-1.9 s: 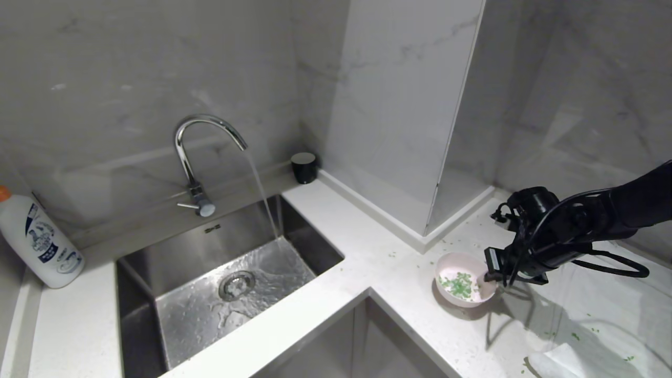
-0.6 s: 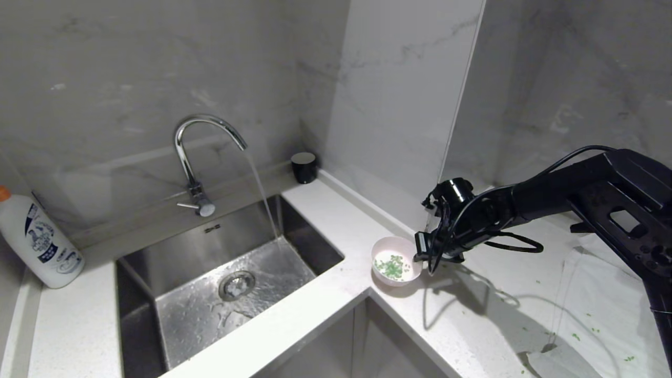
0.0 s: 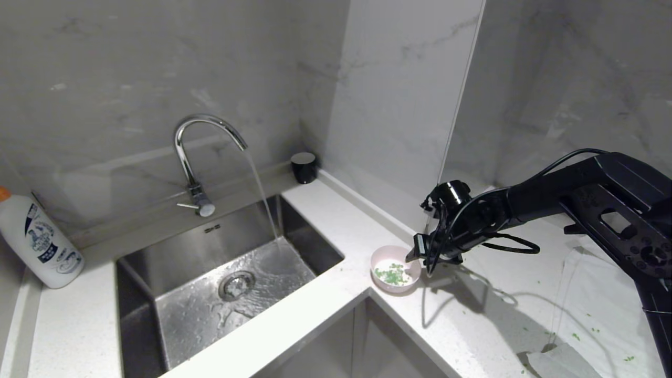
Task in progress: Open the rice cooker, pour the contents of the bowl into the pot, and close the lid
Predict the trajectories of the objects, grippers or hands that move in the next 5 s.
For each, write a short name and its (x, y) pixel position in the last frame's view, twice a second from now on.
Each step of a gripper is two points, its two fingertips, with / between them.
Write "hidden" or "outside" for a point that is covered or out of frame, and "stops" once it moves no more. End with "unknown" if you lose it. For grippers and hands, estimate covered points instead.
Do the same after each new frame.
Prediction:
robot's left gripper: outside outside outside outside outside outside outside outside outside outside (139, 179)/(140, 179)
robot's right gripper: (407, 258)/(423, 260) (407, 250)/(436, 255) (428, 235)/(466, 241) (485, 232)/(534, 237) (616, 209)/outside outside outside outside outside outside outside

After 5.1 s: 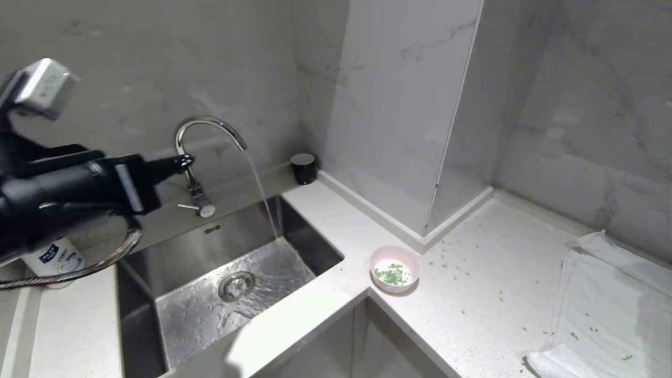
pink bowl with chopped greens: (395, 270) (395, 270) (395, 270) (395, 270) (395, 270) (395, 270) (396, 270) (400, 276) (385, 278) (363, 272) (333, 259)
robot's left gripper: (188, 163)/(190, 163) (306, 170)/(308, 170) (366, 226)/(367, 226) (359, 247)/(384, 248) (355, 254)/(390, 256) (356, 265)/(394, 268) (371, 271)/(392, 273) (380, 273)/(381, 273) (368, 272)/(369, 272) (344, 267)/(346, 267) (314, 258)/(315, 257)

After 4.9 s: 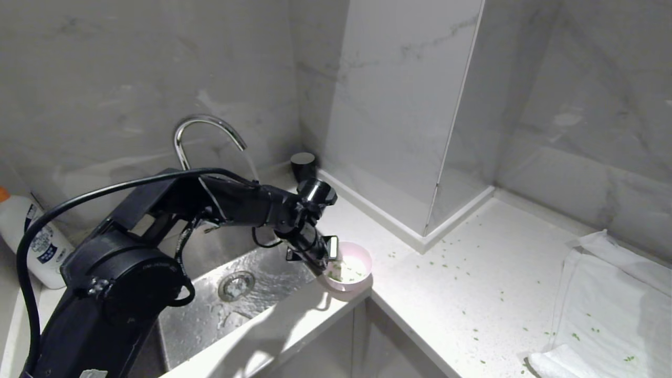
pink bowl with chopped greens: (345, 267) (299, 238) (272, 229) (268, 226) (264, 223) (261, 220) (261, 225) (259, 223) (252, 220) stops
robot's left gripper: (325, 262)/(327, 262) (279, 237)/(280, 237) (253, 232)/(254, 231) (237, 233)/(238, 232) (237, 234)/(238, 234) (243, 227)/(244, 227) (242, 233)/(243, 232) (241, 231)/(242, 230) (236, 225)/(237, 225) (235, 228)/(236, 228) (240, 226)/(241, 225)

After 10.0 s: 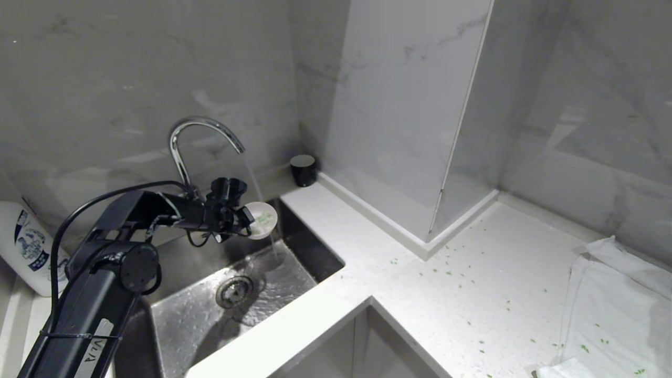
pink bowl with chopped greens: (257, 220) (257, 226) (259, 232) (277, 234) (309, 236) (343, 246) (371, 261) (390, 274) (403, 283) (411, 291) (412, 292)
robot's left gripper: (240, 226)/(241, 225) (240, 228)/(241, 228) (239, 236)/(240, 236) (257, 240)/(258, 239) (293, 238)/(294, 237) (329, 247)/(331, 246) (350, 261)/(351, 260) (369, 272)/(370, 272) (384, 284)/(385, 284) (388, 288)/(390, 288) (376, 284)/(405, 279)

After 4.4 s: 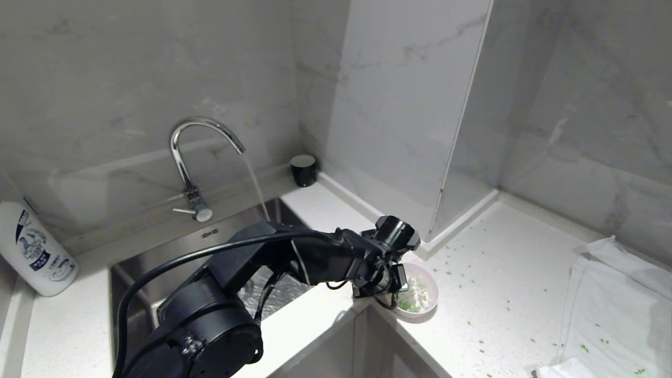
robot's left gripper: (388, 288)/(389, 288) (378, 286)/(402, 282) (355, 268)/(393, 259) (286, 256)/(332, 243) (211, 246)/(237, 233) (177, 234)/(178, 233) (168, 227)/(169, 226) (182, 218)/(183, 217) (181, 216)/(182, 215) (179, 213)/(180, 212) (177, 213)/(178, 212)

